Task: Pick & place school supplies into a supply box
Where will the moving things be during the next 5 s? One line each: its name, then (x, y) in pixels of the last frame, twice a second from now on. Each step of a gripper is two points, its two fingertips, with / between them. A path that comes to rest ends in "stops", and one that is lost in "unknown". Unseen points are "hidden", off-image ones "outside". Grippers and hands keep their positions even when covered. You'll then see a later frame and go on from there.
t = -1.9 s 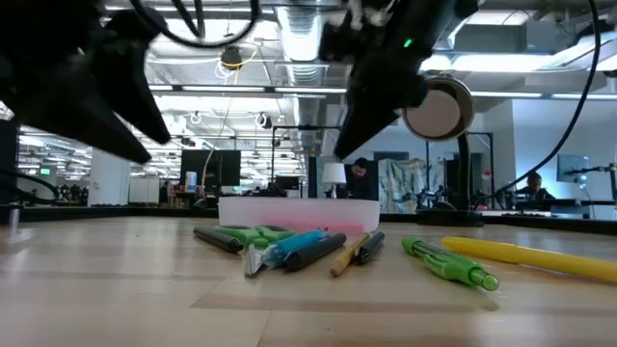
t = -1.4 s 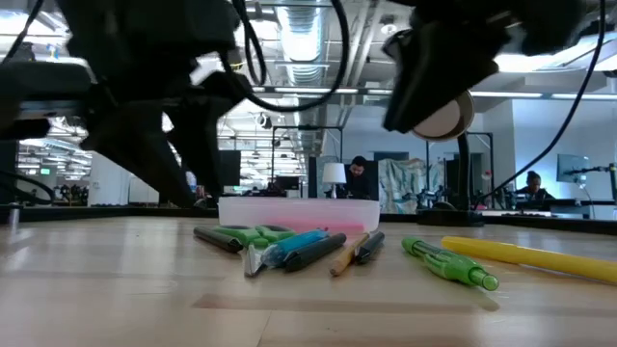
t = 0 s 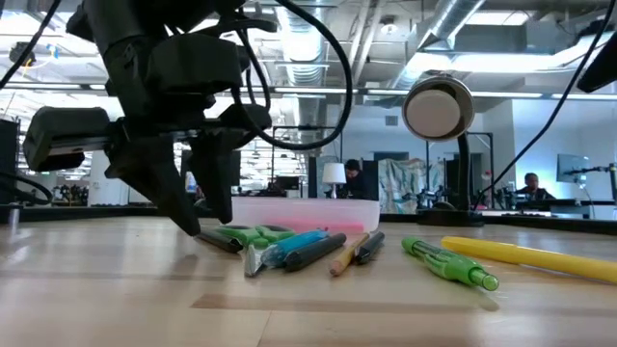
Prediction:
black pen: (218, 239) (218, 239) (205, 239) (195, 239) (184, 238) (180, 238) (171, 224) (196, 192) (289, 164) hidden hidden
robot's left gripper: (226, 223)/(199, 234) (227, 233)/(201, 243) (203, 244)/(176, 250) (172, 247)/(145, 251) (158, 248)/(140, 251) (142, 251)/(137, 252) (132, 246)/(127, 246) (206, 187)/(203, 188) (278, 168)/(278, 169) (278, 176)/(278, 177) (280, 174)/(279, 178)
robot's right gripper: (590, 85)/(585, 90) (581, 89)/(581, 94) (580, 89)/(580, 94) (571, 91)/(572, 95) (572, 91)/(571, 95) (573, 91)/(571, 95) (566, 87)/(565, 91) (568, 122)/(567, 122) (569, 132)/(567, 132) (570, 131)/(568, 132) (575, 134)/(574, 136)

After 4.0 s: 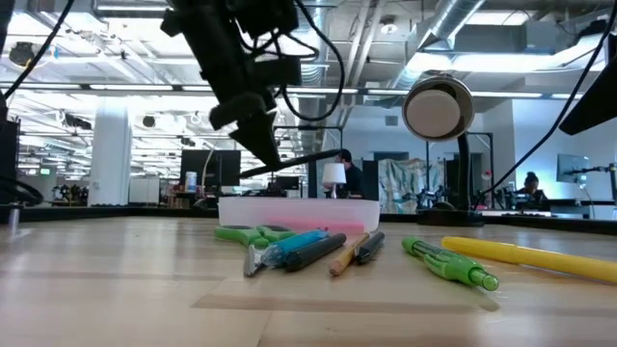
robot's left gripper: (278, 168)/(278, 169) (278, 176)/(278, 177) (280, 174)/(279, 178) (279, 163)/(274, 169) (270, 159)/(264, 167) stops
robot's right gripper: (569, 132)/(567, 132) (570, 131)/(568, 132) (575, 134)/(574, 136) outside outside outside outside outside outside outside outside

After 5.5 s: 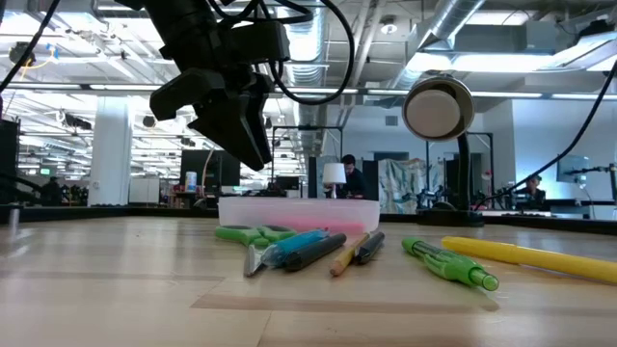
orange pencil: hidden hidden hidden hidden (615, 249) (569, 246) (542, 243) (475, 195) (390, 143) (330, 123) hidden
robot's left gripper: (268, 161)/(261, 168) (266, 162)/(258, 168) (266, 162)/(257, 169) (265, 162)/(257, 169) (247, 166)/(238, 173) (217, 173)/(207, 185) (197, 101)/(192, 114) (174, 67)/(173, 79) (170, 72)/(169, 84) (168, 73)/(167, 85) (164, 77)/(162, 89)
robot's right gripper: outside outside outside outside outside (592, 255)/(591, 255) (548, 251)/(548, 251) (488, 216)/(488, 216) (373, 138)/(373, 138) (321, 120)/(321, 120) (301, 170)/(301, 170)

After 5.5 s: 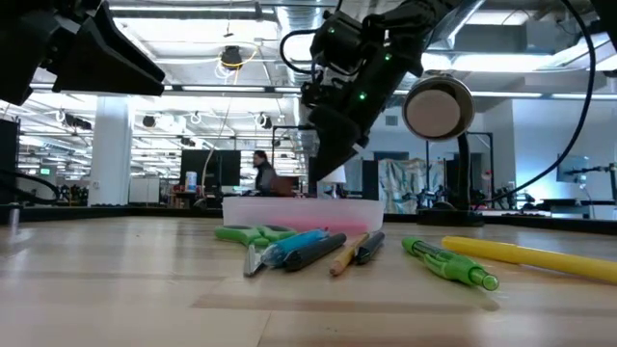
green-handled scissors: (255, 245) (255, 245) (255, 245) (255, 245) (259, 246) (259, 246) (250, 246) (229, 246) (211, 245) (184, 242) (135, 237)
light blue pen: (294, 248) (294, 248) (294, 248) (294, 248) (294, 248) (294, 248) (298, 248) (307, 248) (312, 249) stops
dark grey pen: (315, 252) (315, 252) (315, 252) (315, 252) (315, 252) (315, 252) (319, 252) (329, 252) (335, 253) stops
robot's left gripper: (162, 78)/(162, 90) (169, 83)/(165, 96) (249, 124)/(231, 138) (260, 171)/(238, 182) (277, 206)/(252, 219) (276, 242)/(250, 251) (233, 252)/(205, 256) (185, 255)/(156, 259) (145, 257)/(114, 261) (126, 250)/(95, 254) (95, 241)/(66, 247)
robot's right gripper: (311, 179)/(313, 178) (317, 156)/(319, 156) (367, 139)/(366, 139) (429, 123)/(427, 122) (492, 77)/(488, 79) (537, 113)/(533, 114) (547, 125)/(543, 125) (549, 124)/(543, 124) (542, 120)/(537, 119) (540, 118)/(535, 117) (533, 116)/(528, 115)

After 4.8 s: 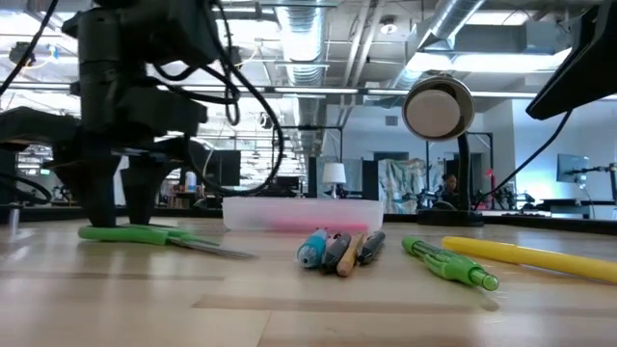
green-handled scissors: (164, 239) (93, 233) (100, 231) (101, 231) (102, 231) (120, 215) (187, 166) (263, 144) (295, 173) (311, 180) hidden
robot's left gripper: (111, 250)/(81, 255) (87, 227)/(61, 232) (78, 232)/(65, 235) (81, 231)/(64, 234) (81, 231)/(66, 234) (93, 221)/(81, 224) (165, 174)/(160, 175) (249, 152)/(250, 152) (273, 191)/(274, 193) (259, 189)/(261, 191) (258, 192)/(261, 194)
robot's right gripper: (536, 116)/(532, 115) (528, 113)/(524, 112) (518, 113)/(515, 112) (512, 115)/(510, 113) (512, 115)/(510, 113) (511, 114)/(509, 112) (506, 125)/(504, 123) (492, 129)/(491, 126) (495, 130)/(494, 126) stops

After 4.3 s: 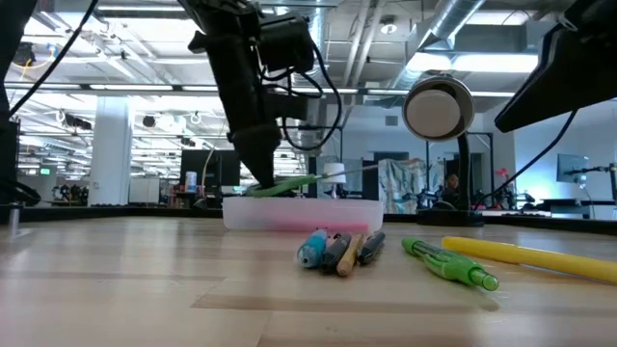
robot's left gripper: (268, 188)/(269, 190) (258, 192)/(261, 194) (258, 191)/(261, 194) (259, 187)/(263, 191) (267, 129)/(260, 129) (227, 115)/(220, 121) (224, 99)/(222, 105) (224, 98)/(222, 104) (221, 103)/(218, 109) stops
robot's right gripper: (499, 129)/(498, 125) (499, 129)/(498, 125) (499, 129)/(498, 125) (499, 129)/(498, 125) (479, 154)/(482, 154) (475, 168)/(478, 172) (480, 189)/(492, 200) (515, 251)/(527, 256) (525, 273)/(531, 272) (539, 278)/(538, 277) (534, 270)/(532, 268)

